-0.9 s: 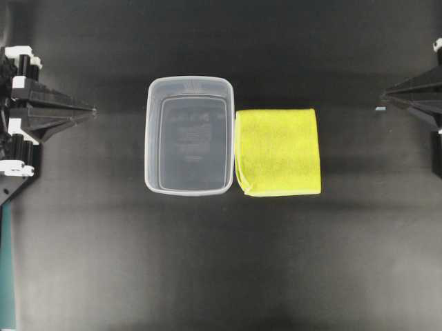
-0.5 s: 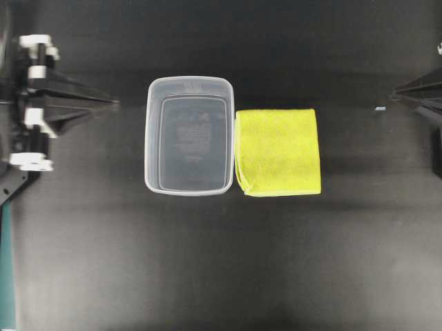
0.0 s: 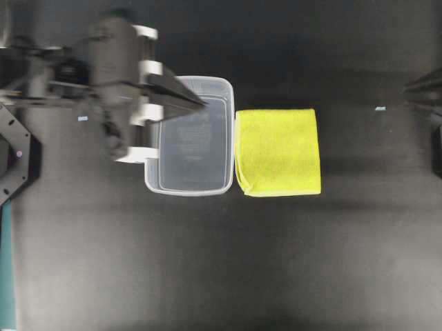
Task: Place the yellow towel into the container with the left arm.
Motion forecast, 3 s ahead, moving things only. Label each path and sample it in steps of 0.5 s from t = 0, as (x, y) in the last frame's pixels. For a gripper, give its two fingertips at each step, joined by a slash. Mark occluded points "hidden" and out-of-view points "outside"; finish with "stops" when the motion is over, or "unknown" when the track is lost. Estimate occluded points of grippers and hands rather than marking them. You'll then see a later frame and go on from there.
yellow towel: (278, 152) (278, 152) (278, 152) (278, 152) (269, 144) (225, 120) (204, 119)
left gripper: (207, 103)/(206, 107) (274, 78)/(273, 138) (293, 115)/(290, 165) (285, 127)/(283, 164) (271, 135)/(270, 142) (218, 108)/(217, 114) (193, 108)/(192, 114)

